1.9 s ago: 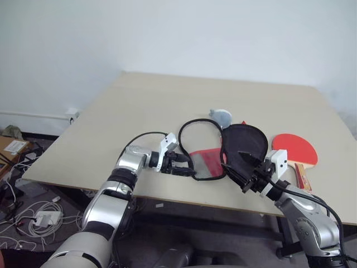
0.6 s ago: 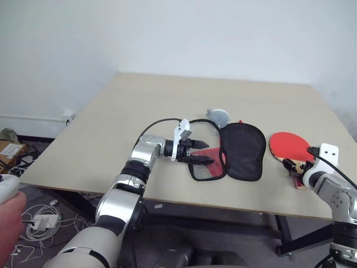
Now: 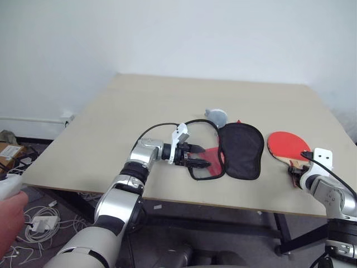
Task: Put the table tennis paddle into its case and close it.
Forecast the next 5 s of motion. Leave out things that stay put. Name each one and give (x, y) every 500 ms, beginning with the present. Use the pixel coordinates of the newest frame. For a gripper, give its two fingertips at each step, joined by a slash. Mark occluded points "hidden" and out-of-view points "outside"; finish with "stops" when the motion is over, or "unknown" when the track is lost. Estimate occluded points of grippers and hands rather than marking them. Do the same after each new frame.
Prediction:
red table tennis paddle: (290, 154) (286, 126) (239, 128) (235, 137) (234, 139) (235, 140) (235, 140) (234, 140) (234, 141) (236, 146) (243, 157)
red and black paddle case: (219, 149) (213, 149) (213, 148) (213, 148) (213, 148) (214, 148) (214, 148) (213, 149) (213, 150) (214, 154) (220, 166)
blue and white plush keychain: (217, 118) (208, 117) (210, 116) (209, 116) (210, 116) (210, 116) (210, 116) (210, 117) (210, 117) (215, 120) (220, 129)
left gripper: (211, 164)/(206, 150) (200, 170)/(194, 153) (199, 176)/(194, 158) (193, 173)/(189, 154) (200, 185)/(195, 163) (198, 182)/(193, 162) (186, 176)/(182, 157) (180, 180)/(176, 162) (178, 182)/(174, 165) (182, 174)/(178, 155) (185, 172)/(181, 153)
right gripper: (289, 168)/(301, 165) (282, 146)/(291, 143) (237, 145)/(244, 143) (231, 153)/(241, 151) (224, 155)/(243, 151) (238, 144)/(261, 136) (246, 153)/(266, 145) (248, 163)/(262, 152) (244, 169)/(253, 163) (245, 178)/(250, 173) (256, 195)/(259, 188)

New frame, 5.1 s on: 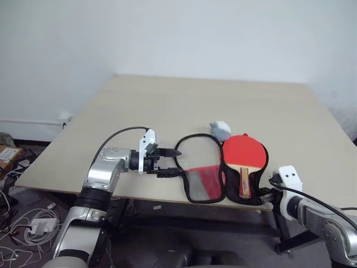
red table tennis paddle: (244, 159) (246, 164) (246, 167) stops
red and black paddle case: (221, 169) (223, 174) (224, 177) (224, 178) (223, 178) (223, 177) (231, 174) (247, 172) (249, 174) (249, 178) (248, 177)
blue and white plush keychain: (221, 131) (222, 134) (223, 136) (223, 137) (222, 137) (223, 137) (224, 136) (223, 135) (214, 140) stops
left gripper: (186, 173)/(182, 154) (183, 175)/(178, 159) (177, 179)/(172, 165) (184, 185)/(176, 179) (194, 180)/(186, 180) (195, 180)/(190, 180) (202, 177)/(198, 178) (242, 178)/(238, 178) (254, 180)/(250, 180) (258, 176)/(253, 176) (231, 161)/(225, 153)
right gripper: (259, 198)/(262, 191) (263, 184)/(271, 177) (266, 161)/(280, 156) (249, 153)/(267, 149) (248, 151)/(266, 147) (252, 151)/(267, 149) (275, 121)/(289, 122) (272, 113)/(284, 114) (273, 111)/(286, 113) (274, 112)/(287, 114) (256, 137)/(269, 137)

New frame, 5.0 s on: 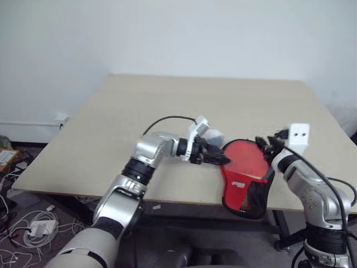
red table tennis paddle: (245, 169) (247, 169) (247, 169) (248, 168) (247, 166) (231, 168) (221, 183) (218, 181) (222, 181) (224, 181) (224, 180)
red and black paddle case: (248, 177) (249, 178) (249, 178) (250, 178) (249, 176) (232, 179) (223, 193) (220, 191) (223, 191) (225, 192) (226, 190)
blue and white plush keychain: (212, 139) (214, 139) (214, 139) (213, 139) (215, 138) (204, 140) (192, 148) (189, 149) (193, 149) stops
left gripper: (231, 161)/(225, 153) (214, 152)/(206, 141) (228, 170)/(224, 170) (241, 170)/(234, 171) (237, 169)/(233, 170) (219, 174)/(215, 174) (207, 188)/(203, 189) (191, 190)/(187, 184) (211, 188)/(206, 178) (231, 189)/(225, 176) (229, 202)/(227, 185)
right gripper: (256, 137)/(269, 137) (224, 161)/(244, 152) (268, 122)/(292, 127) (273, 123)/(297, 130) (276, 126)/(300, 132) (276, 129)/(300, 136) (271, 130)/(295, 136) (267, 127)/(291, 133) (245, 124)/(267, 126) (221, 125)/(241, 123) (200, 123)/(215, 121)

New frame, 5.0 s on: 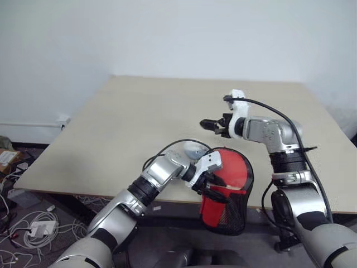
red table tennis paddle: (224, 180) (226, 181) (226, 182) (226, 182) (225, 182) (235, 184) (239, 176) (237, 177) (238, 176) (240, 177) (241, 178)
red and black paddle case: (226, 190) (227, 191) (227, 192) (227, 192) (226, 192) (231, 192) (236, 183) (234, 184) (235, 183) (236, 183) (238, 184)
blue and white plush keychain: (195, 149) (197, 149) (201, 147) (210, 137) (226, 128) (256, 133) (258, 130) (255, 136) (264, 138) (275, 146) (284, 166)
left gripper: (229, 202)/(227, 185) (231, 201)/(228, 186) (232, 201)/(229, 186) (232, 201)/(228, 186) (232, 200)/(228, 186) (235, 199)/(232, 186) (242, 190)/(237, 178) (253, 174)/(241, 162) (247, 176)/(237, 164) (244, 177)/(234, 164) (244, 178)/(234, 165)
right gripper: (200, 123)/(215, 121) (194, 138)/(205, 134) (195, 144)/(201, 141) (205, 132)/(210, 133) (221, 122)/(226, 126) (254, 126)/(259, 130) (253, 124)/(258, 128) (251, 130)/(256, 134) (262, 133)/(266, 137) (272, 143)/(277, 146) (284, 167)/(288, 165)

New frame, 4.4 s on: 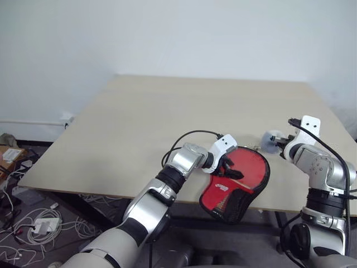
red table tennis paddle: (239, 176) (241, 178) (242, 179) (244, 180) (245, 181) stops
red and black paddle case: (236, 183) (238, 184) (239, 185) (241, 186) (242, 187) stops
blue and white plush keychain: (273, 142) (282, 162) (292, 182) (290, 196) (286, 202) (281, 208) (269, 226) (270, 231) (271, 230) (267, 229) (261, 229)
right gripper: (270, 138)/(274, 142) (282, 162)/(285, 161) (293, 186)/(296, 180) (293, 204)/(296, 193) (283, 203)/(291, 193) (272, 203)/(286, 193) (270, 204)/(286, 194) (259, 227)/(272, 217) (264, 234)/(277, 224) (262, 233)/(274, 223) (258, 231)/(268, 220)

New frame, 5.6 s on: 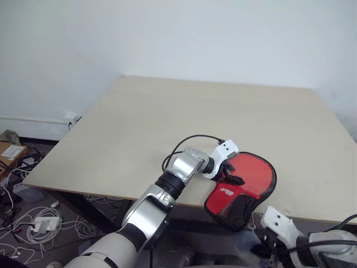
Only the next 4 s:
red table tennis paddle: (245, 183) (245, 183) (245, 183) (243, 182) (242, 181) (239, 180) (256, 150) (261, 136) (241, 150)
red and black paddle case: (241, 189) (241, 189) (241, 189) (240, 188) (239, 188) (238, 187) (254, 155) (258, 141) (238, 153)
blue and white plush keychain: (248, 246) (238, 247) (248, 243) (248, 240) (247, 238) (240, 243) (258, 223) (261, 188) (250, 192)
left gripper: (244, 183)/(235, 170) (244, 183)/(234, 170) (243, 183)/(234, 170) (234, 176)/(225, 166) (224, 170)/(217, 162) (216, 165)/(210, 159) (215, 174)/(208, 167) (218, 178)/(209, 170) (215, 171)/(208, 166)
right gripper: (250, 250)/(255, 231) (240, 254)/(245, 236) (235, 253)/(246, 224) (245, 222)/(253, 205) (255, 190)/(261, 185) (263, 165)/(266, 170) (284, 133)/(286, 139) (285, 116)/(287, 122) (263, 146)/(265, 151)

